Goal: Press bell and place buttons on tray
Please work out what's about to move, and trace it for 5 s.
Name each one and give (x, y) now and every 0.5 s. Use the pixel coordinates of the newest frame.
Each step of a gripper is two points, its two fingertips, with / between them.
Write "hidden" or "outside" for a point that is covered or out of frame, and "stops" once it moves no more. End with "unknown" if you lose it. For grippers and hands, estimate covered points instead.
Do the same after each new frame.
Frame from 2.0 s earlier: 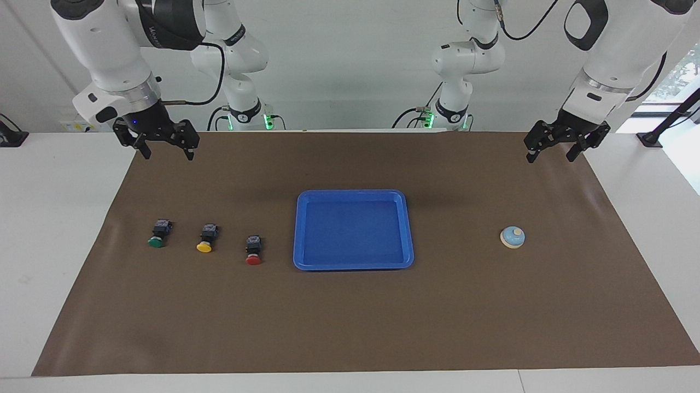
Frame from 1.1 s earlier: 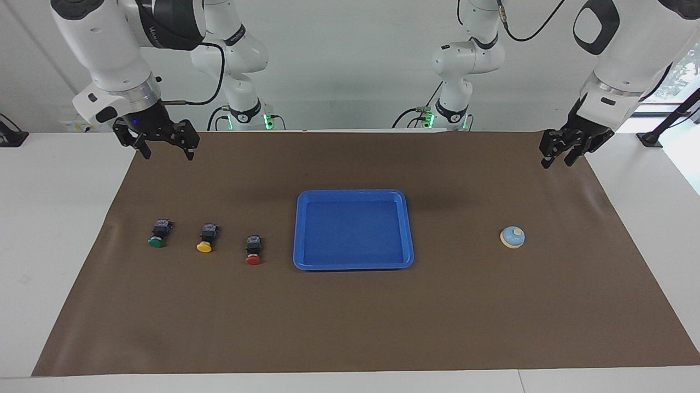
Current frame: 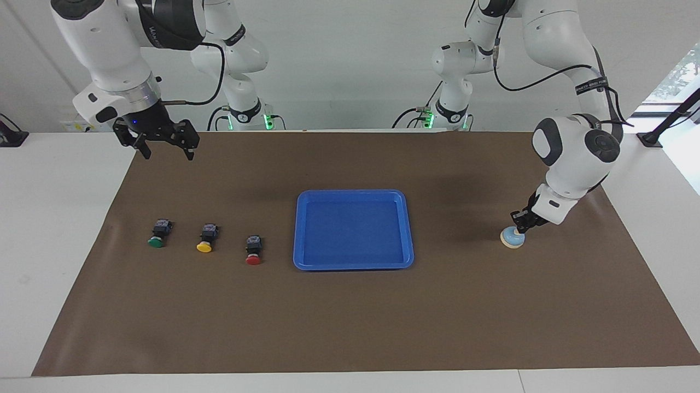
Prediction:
robot's left gripper: (524, 230)/(525, 230) (521, 230)/(521, 230) (521, 231)/(521, 231) (537, 206)/(550, 204) (540, 152)/(574, 148) (536, 145)/(570, 141) (529, 144)/(564, 141) stops
robot's right gripper: (149, 155)/(189, 157) (149, 155)/(189, 157) (149, 155)/(189, 157) (149, 155)/(189, 157) (149, 155)/(189, 157) (149, 155)/(189, 157) (149, 155)/(189, 157) (149, 155)/(189, 157) (149, 155)/(189, 157) (133, 155)/(173, 157) (120, 182)/(158, 184)

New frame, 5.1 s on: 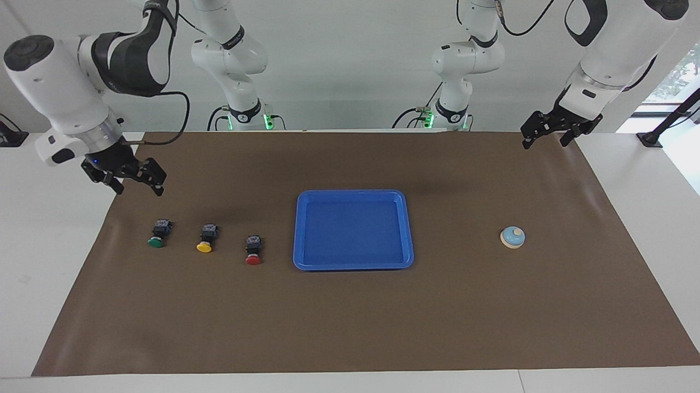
green push button: (160, 234) (160, 234) (160, 234) (160, 234) (159, 234) (169, 237) (236, 235) (304, 232) (316, 245) stops
robot's right gripper: (120, 191)/(158, 192) (126, 231)/(161, 231) (134, 237)/(166, 235) (144, 235)/(175, 232) (146, 232)/(173, 230) (156, 237)/(169, 235) (236, 233)/(250, 233) (308, 229)/(322, 230) (311, 242)/(323, 243) (294, 235)/(326, 239) (200, 235)/(234, 237)

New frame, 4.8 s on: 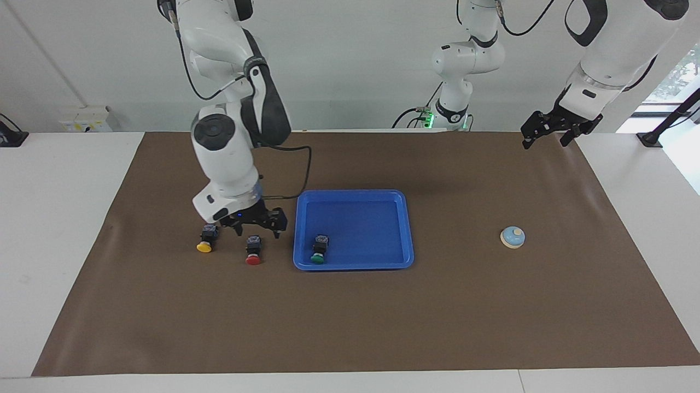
yellow push button: (207, 238) (207, 238) (207, 238) (207, 238) (207, 238) (205, 240) (249, 234) (324, 223) (347, 235) (351, 239) (352, 239)
robot's right gripper: (241, 233)/(275, 236) (187, 237)/(219, 238) (186, 233)/(217, 232) (187, 234)/(217, 234) (193, 234)/(220, 234) (200, 237)/(213, 237) (247, 227)/(261, 228) (329, 218)/(343, 220) (345, 232)/(359, 233) (343, 233)/(359, 235) (288, 228)/(322, 231)

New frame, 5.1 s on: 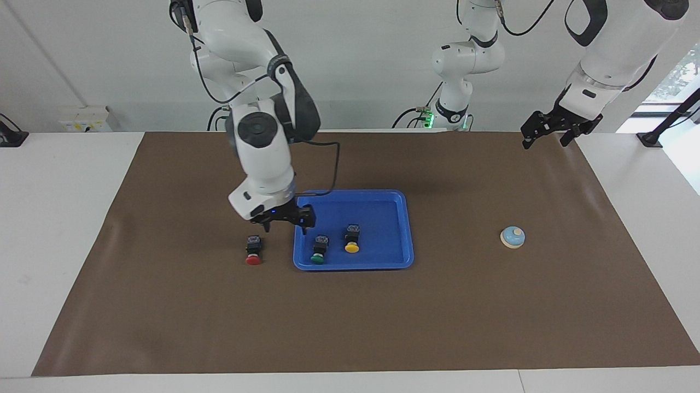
red push button: (254, 250) (254, 250) (254, 250) (254, 250) (260, 247) (311, 224) (335, 213) (340, 214) stops
robot's right gripper: (268, 230)/(302, 232) (226, 243)/(258, 243) (232, 242)/(263, 241) (237, 250)/(264, 249) (252, 247)/(266, 247) (307, 223)/(320, 224) (328, 213)/(341, 214) (333, 213)/(345, 214) (322, 211)/(349, 214) (271, 199)/(304, 202) (159, 147)/(198, 147)

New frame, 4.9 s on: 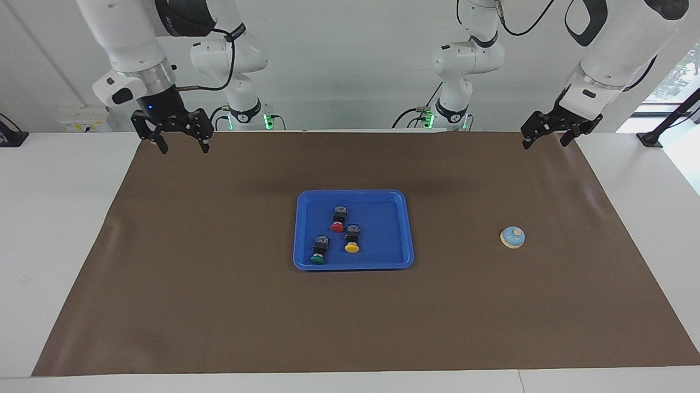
robot's left gripper: (529, 145)/(564, 141) (529, 145)/(564, 141) (529, 145)/(564, 141) (527, 145)/(562, 142) (541, 153)/(548, 152) (532, 188)/(533, 188) (524, 221)/(524, 221) (522, 228)/(522, 227) (523, 232)/(523, 232) (528, 217)/(538, 216) (523, 174)/(556, 171)
robot's right gripper: (167, 151)/(205, 151) (136, 140)/(176, 142) (143, 146)/(182, 147) stops

